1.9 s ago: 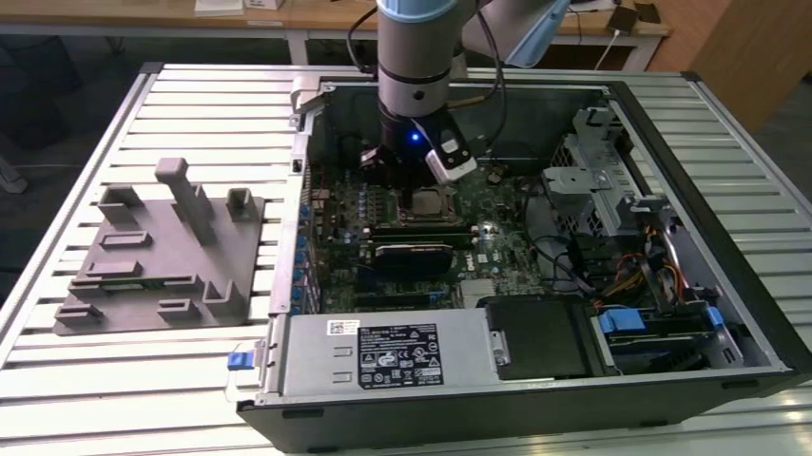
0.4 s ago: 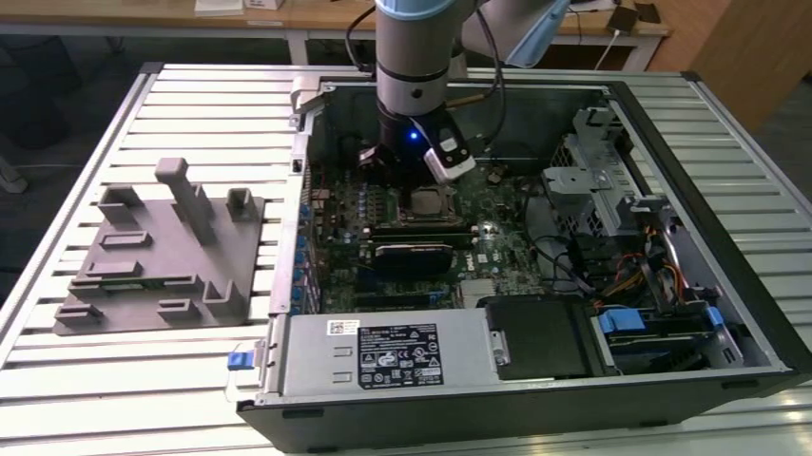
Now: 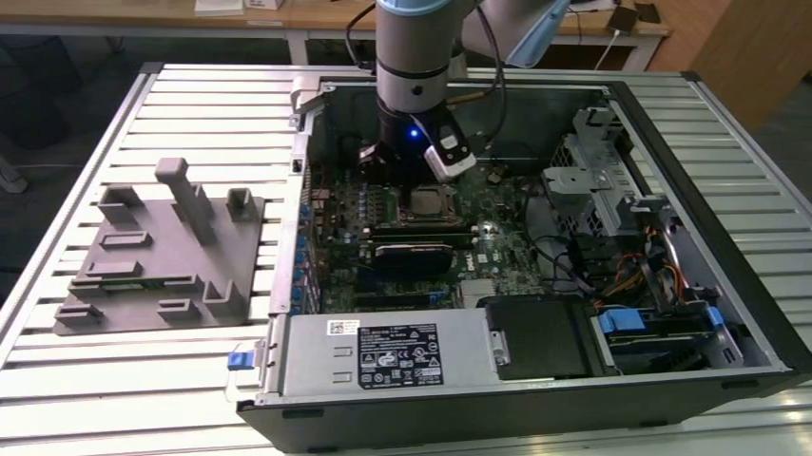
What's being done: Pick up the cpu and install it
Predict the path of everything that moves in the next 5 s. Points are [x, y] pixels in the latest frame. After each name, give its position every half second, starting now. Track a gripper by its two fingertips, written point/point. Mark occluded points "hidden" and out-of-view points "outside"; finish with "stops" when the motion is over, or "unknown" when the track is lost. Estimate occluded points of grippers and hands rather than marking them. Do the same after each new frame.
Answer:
gripper: [405, 204]/[405, 204] [406, 200]/[405, 200] [406, 195]/[406, 195] [406, 192]/[406, 192] [407, 192]/[407, 192] [417, 192]/[416, 192] [426, 192]/[425, 192] stops

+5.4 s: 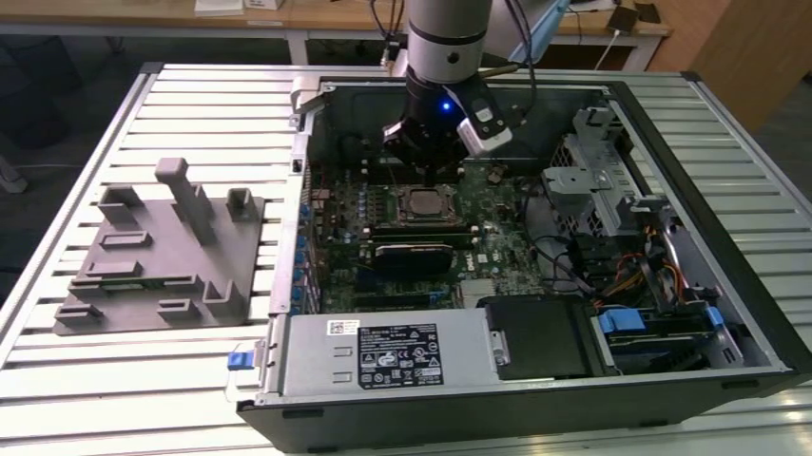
gripper: [428, 188]/[428, 188] [427, 188]/[427, 188] [424, 188]/[424, 188] [419, 188]/[419, 188] [413, 188]/[412, 188] [405, 188]/[405, 188] [397, 188]/[396, 188] [394, 188]/[394, 188] [394, 184]/[394, 184] [395, 179]/[394, 179] [395, 177]/[394, 177]

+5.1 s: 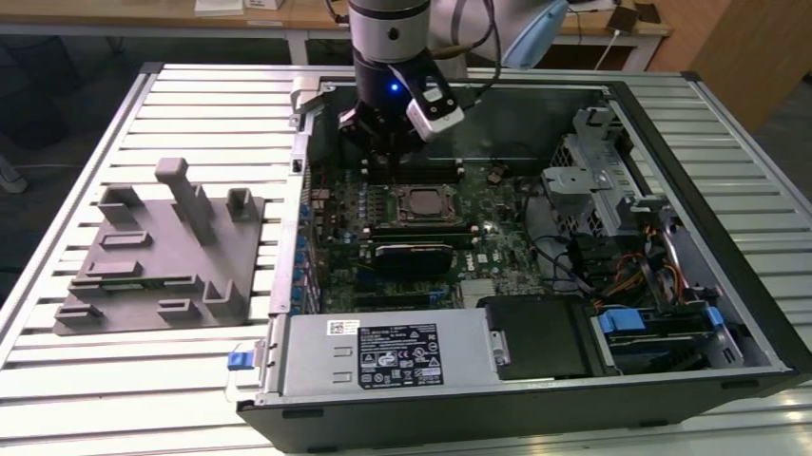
gripper: [395, 177]/[394, 177] [390, 177]/[390, 177] [384, 178]/[383, 178] [380, 176]/[380, 176] [378, 169]/[378, 169] [375, 165]/[375, 165] [375, 163]/[375, 163] [375, 160]/[375, 160] [375, 159]/[375, 159] [377, 160]/[377, 160] [386, 160]/[385, 160]

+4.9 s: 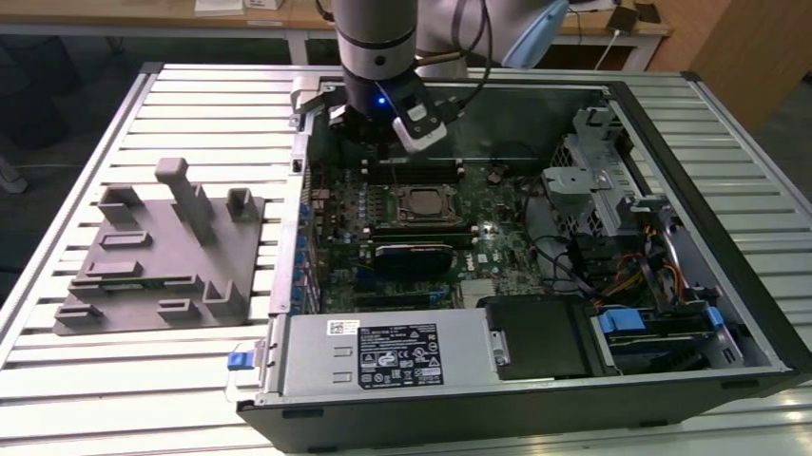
metal CPU socket lever: [395, 171] [402, 173] [410, 174] [417, 176] stops
gripper: [384, 160]/[384, 160] [392, 161]/[392, 161] [399, 161]/[399, 161] [400, 161]/[399, 161] [403, 163]/[403, 163] [406, 165]/[406, 165] [408, 168]/[408, 168] [411, 170]/[410, 170] [416, 170]/[416, 171] [422, 171]/[422, 171] [425, 173]/[425, 173]

